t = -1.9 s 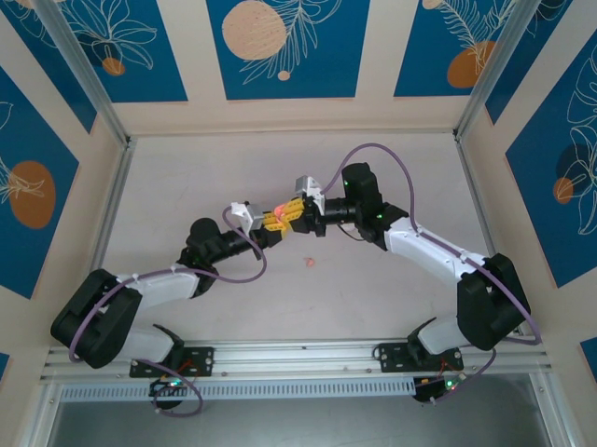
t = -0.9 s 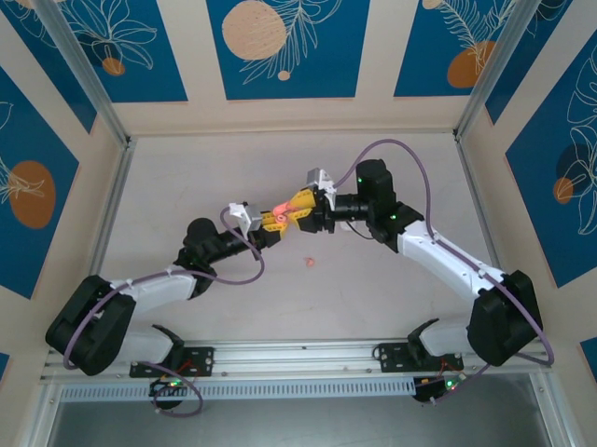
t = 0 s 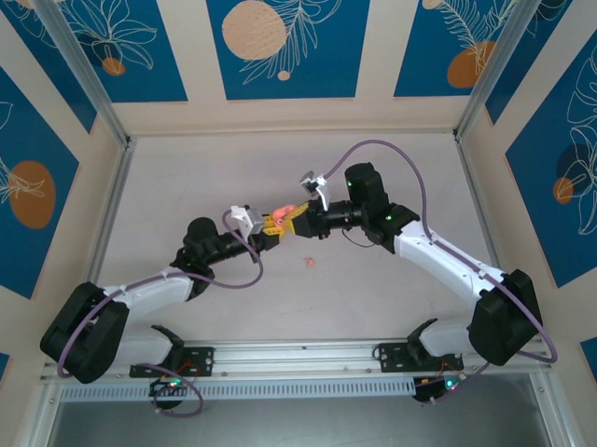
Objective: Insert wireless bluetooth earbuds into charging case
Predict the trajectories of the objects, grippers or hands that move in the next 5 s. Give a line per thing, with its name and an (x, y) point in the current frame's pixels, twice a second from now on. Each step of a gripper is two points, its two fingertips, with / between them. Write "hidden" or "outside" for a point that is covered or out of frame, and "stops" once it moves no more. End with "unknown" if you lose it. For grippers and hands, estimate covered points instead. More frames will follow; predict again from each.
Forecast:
pink charging case: (284, 215) (283, 214) (283, 215) (283, 215) (282, 216) (281, 217) (280, 219) (278, 223) (274, 227) (267, 229) (260, 229)
pink earbud: (280, 222) (279, 221) (279, 221) (279, 221) (279, 222) (278, 222) (276, 224) (274, 227) (270, 232) (264, 233) (257, 233)
robot's left gripper: (283, 221)/(285, 226) (282, 220)/(284, 224) (281, 220)/(284, 224) (281, 221)/(284, 226) (281, 221)/(283, 225) (280, 220)/(283, 225) (280, 222)/(283, 227) (275, 230)/(278, 234) (271, 235)/(274, 238) (264, 233)/(267, 237) (256, 235)/(260, 238)
robot's right gripper: (287, 217)/(290, 213) (286, 216)/(288, 214) (286, 211)/(287, 209) (288, 214)/(291, 212) (288, 213)/(291, 209) (279, 216)/(283, 211) (278, 217)/(280, 214) (300, 209)/(306, 205) (344, 217)/(352, 219) (327, 250)/(337, 254) (306, 251)/(316, 253)

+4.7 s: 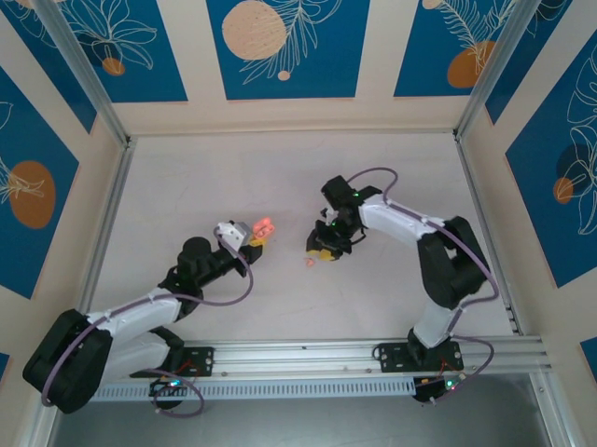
pink charging case: (263, 228) (257, 229) (257, 230) (257, 231) (257, 232) (256, 233) (256, 233) (255, 235) (252, 235) stops
pink earbud: (260, 233) (255, 234) (255, 235) (254, 236) (254, 237) (254, 237) (253, 237) (252, 239) (249, 239) stops
pink earbud: (310, 262) (310, 262) (310, 263) (309, 269) (308, 278) (313, 278) (313, 278) (302, 275) (292, 270) stops
robot's left gripper: (260, 234)/(264, 238) (255, 236)/(258, 239) (254, 237)/(258, 240) (253, 237)/(257, 240) (253, 238)/(256, 241) (253, 238)/(257, 242) (252, 238)/(256, 242) (251, 240)/(255, 244) stops
robot's right gripper: (315, 251)/(325, 254) (304, 249)/(313, 251) (301, 254)/(309, 255) (300, 264)/(307, 264) (301, 268)/(308, 268) (312, 282)/(323, 285) (309, 278)/(320, 282) (300, 270)/(311, 273) (292, 261)/(302, 264) (293, 254)/(303, 257) (295, 263)/(306, 265)

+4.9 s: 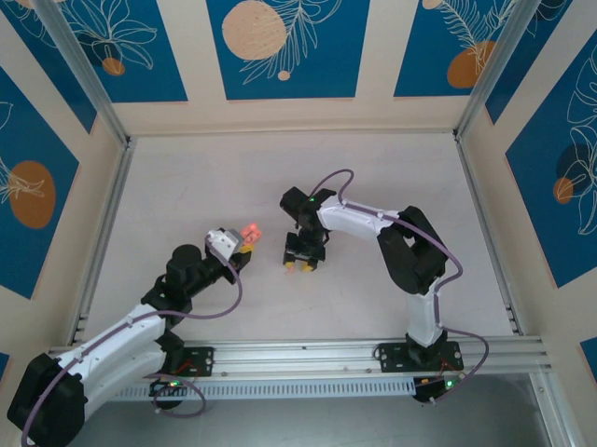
pink charging case: (250, 235) (249, 235) (248, 235) (246, 235) (246, 235) (246, 236) (246, 236) (251, 238) (258, 238) (266, 235) (269, 232)
pink earbud: (247, 239) (246, 239) (245, 239) (245, 239) (244, 240) (244, 240) (244, 240) (249, 242) (256, 241) (264, 239) (266, 236)
robot's left gripper: (247, 240)/(251, 243) (246, 240)/(250, 243) (243, 241)/(247, 244) (243, 241)/(246, 244) (242, 242)/(246, 245) (242, 242)/(246, 245) (242, 242)/(246, 245) (246, 244)/(250, 247) (256, 245)/(259, 249) (266, 240)/(269, 243) (269, 237)/(272, 240)
robot's right gripper: (296, 263)/(307, 265) (288, 263)/(298, 265) (284, 256)/(294, 258) (284, 257)/(295, 257) (284, 261)/(294, 261) (283, 261)/(292, 261) (286, 262)/(292, 261) (295, 258)/(301, 257) (301, 228)/(307, 228) (290, 213)/(296, 212) (284, 216)/(289, 213)

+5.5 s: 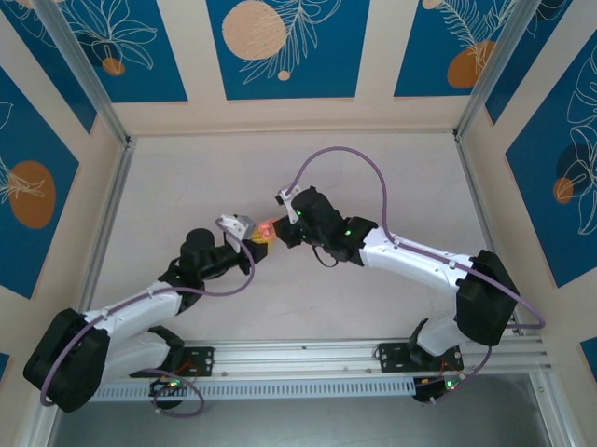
pink charging case: (268, 229) (268, 228) (268, 227) (268, 224) (269, 223) (265, 223) (262, 224) (258, 225) stops
pink earbud: (266, 233) (265, 232) (265, 231) (264, 228) (265, 227) (262, 228) (259, 229) (256, 230) stops
pink earbud: hidden hidden hidden hidden (307, 277) (311, 285) (316, 293) (319, 301) (317, 303) (321, 306) (315, 302)
robot's left gripper: (268, 235)/(271, 238) (267, 233)/(270, 236) (266, 234)/(269, 237) (266, 231)/(269, 234) (267, 229)/(270, 232) (263, 229)/(267, 232) (261, 231)/(265, 234) (257, 232)/(260, 234) stops
robot's right gripper: (283, 217)/(288, 214) (281, 217)/(286, 214) (278, 222)/(286, 218) (273, 224)/(284, 219) (276, 218)/(287, 213) (300, 227)/(311, 227) (324, 275)/(335, 277) (312, 292)/(323, 293) (303, 297)/(313, 296) (314, 297)/(325, 298) (314, 306)/(324, 309)

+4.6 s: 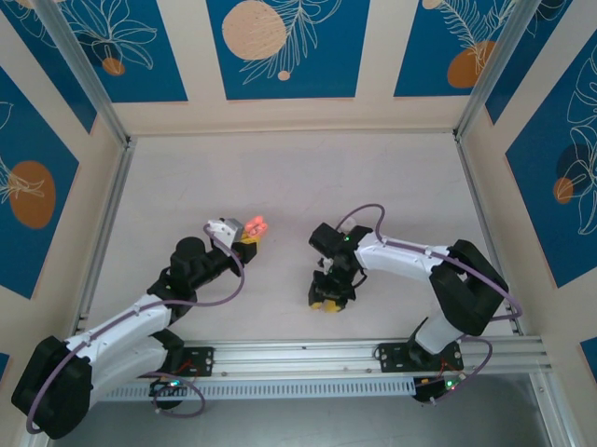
pink charging case: (256, 227) (255, 228) (254, 228) (251, 228) (252, 231) (255, 234) (258, 238) (271, 228) (270, 222) stops
pink earbud: (253, 232) (252, 233) (251, 232) (248, 232) (249, 235) (252, 239) (256, 243) (268, 233) (266, 227) stops
pink earbud: (322, 306) (313, 300) (309, 297) (309, 296) hidden hidden hidden hidden (278, 219) stops
robot's left gripper: (254, 234)/(257, 236) (254, 234)/(257, 237) (252, 234)/(255, 237) (249, 235)/(253, 238) (246, 236)/(250, 239) (247, 239)/(250, 241) (257, 245)/(260, 248) (270, 234)/(273, 238) (270, 228)/(273, 232) stops
robot's right gripper: (319, 304)/(330, 306) (313, 303)/(323, 306) (302, 272)/(311, 275) (310, 287)/(320, 287) (309, 291)/(317, 290) (310, 290)/(314, 289) (298, 231)/(302, 231) (291, 205)/(294, 206) (284, 207)/(287, 207) stops

